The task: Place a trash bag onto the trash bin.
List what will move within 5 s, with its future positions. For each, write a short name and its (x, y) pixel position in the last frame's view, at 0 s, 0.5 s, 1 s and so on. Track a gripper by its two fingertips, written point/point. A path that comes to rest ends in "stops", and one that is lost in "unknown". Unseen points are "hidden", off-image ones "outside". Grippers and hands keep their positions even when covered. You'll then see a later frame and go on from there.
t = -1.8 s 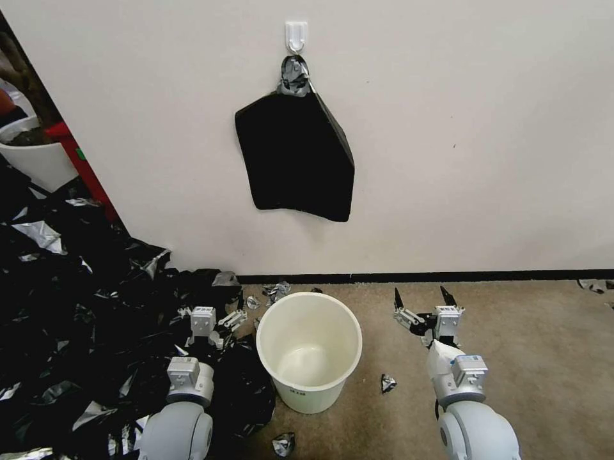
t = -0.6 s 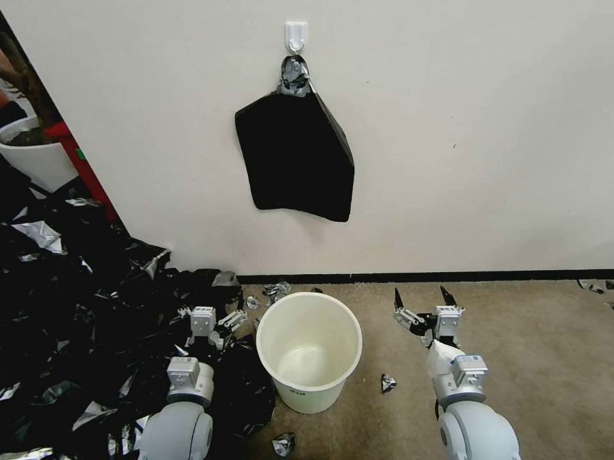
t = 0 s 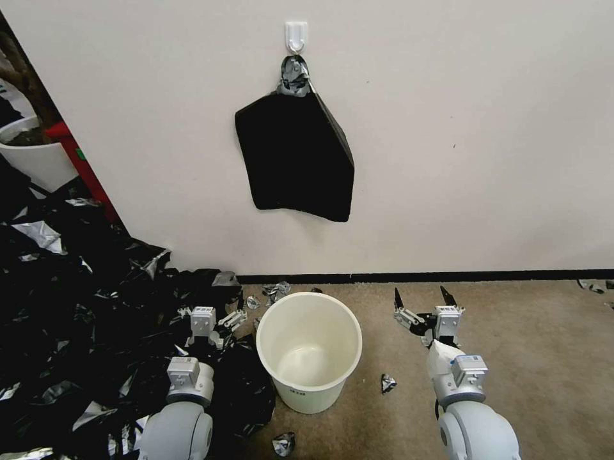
robot's left gripper: (199, 291)/(243, 293) (199, 291)/(243, 293) (171, 269)/(218, 265) (175, 273)/(223, 266) (159, 281)/(210, 274) (162, 286)/(211, 277) (155, 287)/(205, 277) (153, 287)/(203, 277) (153, 289)/(203, 279) (153, 290)/(203, 279) (165, 269)/(209, 261)
robot's right gripper: (441, 288)/(396, 290) (441, 288)/(396, 290) (487, 269)/(434, 264) (376, 215)/(341, 213) (315, 119)/(285, 107) (305, 90)/(282, 71) (302, 87)/(280, 68) (298, 76)/(291, 70) (295, 69)/(295, 69) (293, 98)/(293, 98) (283, 198)/(283, 198)

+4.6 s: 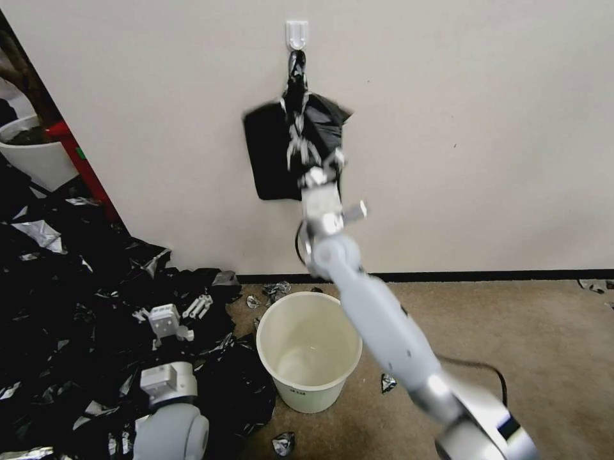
black plastic trash bag: (295, 141) (297, 146) (300, 151) (302, 154) stops
robot's left gripper: (151, 287)/(200, 276) (176, 257)/(220, 252) (194, 189)/(238, 214) (233, 157)/(266, 193) (263, 157)/(293, 194) (267, 166)/(287, 192) (277, 175)/(282, 180) (282, 175)/(282, 175) (287, 177)/(287, 177) stops
robot's right gripper: (288, 116)/(288, 116) (282, 217)/(282, 217) (280, 247)/(280, 248) (304, 214)/(304, 214) (302, 213)/(301, 213) (300, 209)/(299, 209) (304, 207)/(304, 207) (364, 186)/(337, 193) (360, 165)/(318, 189) (358, 168)/(330, 186) (348, 170)/(342, 174)

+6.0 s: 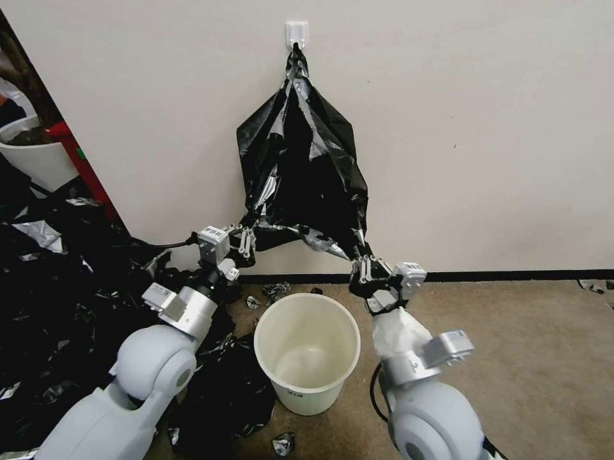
black plastic trash bag: (303, 174) (309, 196) (318, 220) (324, 244) (323, 270) (322, 299) (316, 307) (310, 317) (306, 336) (302, 349) (298, 362)
robot's left gripper: (262, 207)/(262, 207) (269, 234)/(269, 234) (273, 229)/(274, 229) (269, 216)/(269, 216) (275, 238)/(275, 238) (286, 298)/(286, 298) (269, 314)/(269, 314) (258, 325)/(259, 325) (249, 348)/(249, 349) (242, 378)/(242, 378) (246, 386)/(246, 386)
robot's right gripper: (354, 232)/(354, 232) (360, 263)/(360, 263) (363, 256)/(362, 256) (371, 237)/(371, 236) (372, 255)/(372, 255) (375, 301)/(375, 301) (371, 333)/(370, 333) (370, 344)/(370, 344) (367, 372)/(367, 372) (362, 385)/(362, 385) (361, 381)/(361, 381)

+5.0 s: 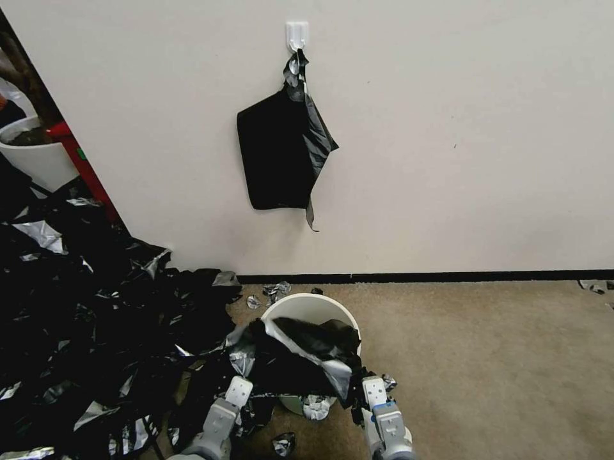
black plastic trash bag: (298, 362) (302, 365) (305, 367) (307, 369) (307, 371) (307, 371) (305, 366) (305, 357) (311, 348) (316, 340) (315, 340)
white plastic trash bin: (308, 353) (308, 353) (308, 353) (308, 353) (308, 353) (308, 353) (307, 347) (312, 340) (323, 336) (332, 333) (333, 333)
robot's left gripper: (246, 386)/(246, 386) (252, 384)/(252, 384) (248, 385)/(266, 394) (230, 369)/(275, 390) (206, 317)/(255, 328) (157, 270)/(211, 269) (150, 266)/(204, 265) (155, 270)/(207, 267) (159, 280)/(209, 276) (160, 284)/(208, 280) (154, 286)/(201, 280)
robot's right gripper: (361, 381)/(361, 381) (363, 375)/(363, 375) (378, 389)/(358, 393) (400, 402)/(352, 410) (373, 309)/(329, 317) (352, 292)/(322, 306) (345, 296)/(328, 306) (359, 308)/(356, 308) (367, 319)/(364, 317) (389, 319)/(372, 308) (349, 303)/(306, 315)

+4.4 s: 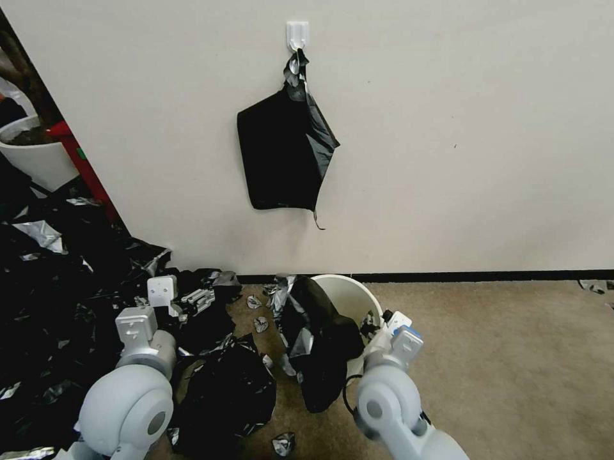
black plastic trash bag: (316, 340) (316, 340) (314, 340) (311, 340) (311, 335) (311, 333) (310, 332) (304, 319) (305, 306) (301, 300) (296, 297)
white plastic trash bin: (332, 333) (333, 333) (333, 333) (333, 333) (333, 333) (333, 333) (332, 333) (314, 340) (302, 340) (292, 319) (290, 301)
robot's left gripper: (160, 284)/(209, 279) (153, 285)/(200, 279) (154, 289)/(201, 282) (164, 289)/(210, 283) (235, 314)/(273, 307) (275, 321)/(310, 312) (287, 331)/(305, 326) (277, 323)/(278, 323) (264, 315)/(265, 316) (264, 275)/(265, 275) (253, 275)/(254, 275)
robot's right gripper: (382, 324)/(369, 315) (354, 300)/(314, 305) (337, 310)/(297, 329) (344, 313)/(310, 327) (341, 306)/(329, 310) (335, 307)/(335, 307) (334, 305)/(334, 305) (342, 293)/(342, 293) (357, 295)/(357, 295) (328, 347)/(328, 347) (341, 328)/(325, 335)

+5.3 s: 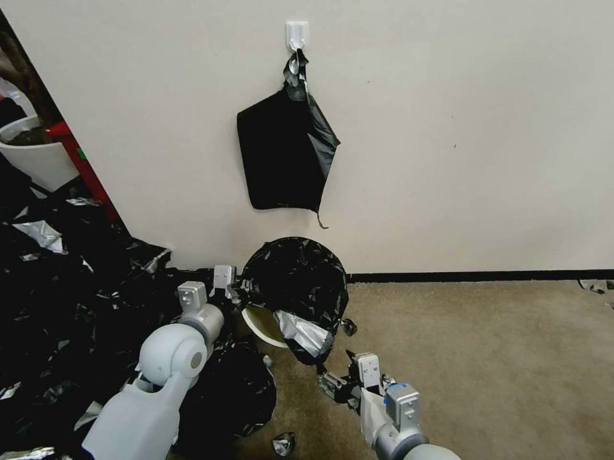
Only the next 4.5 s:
black plastic trash bag: (296, 295) (293, 295) (291, 294) (294, 293) (301, 294) (308, 294) (303, 293) (297, 292) (306, 301) (317, 310)
white plastic trash bin: (293, 296) (290, 296) (289, 294) (291, 292) (300, 291) (308, 290) (303, 289) (297, 288) (306, 297) (317, 307)
robot's left gripper: (254, 273)/(255, 273) (251, 274)/(252, 274) (249, 273)/(250, 273) (249, 272)/(250, 272) (262, 275)/(263, 275) (267, 276)/(267, 276) (255, 266)/(256, 266) (250, 265)/(251, 264) (266, 279)/(267, 279) (269, 281)/(270, 281)
robot's right gripper: (348, 354)/(315, 361) (341, 321)/(300, 345) (326, 333)/(302, 349) (294, 359)/(293, 360) (261, 356)/(261, 356) (313, 343)/(313, 343) (317, 351)/(310, 357) (315, 357)/(307, 395) (311, 279)/(304, 280) (310, 296)/(310, 296)

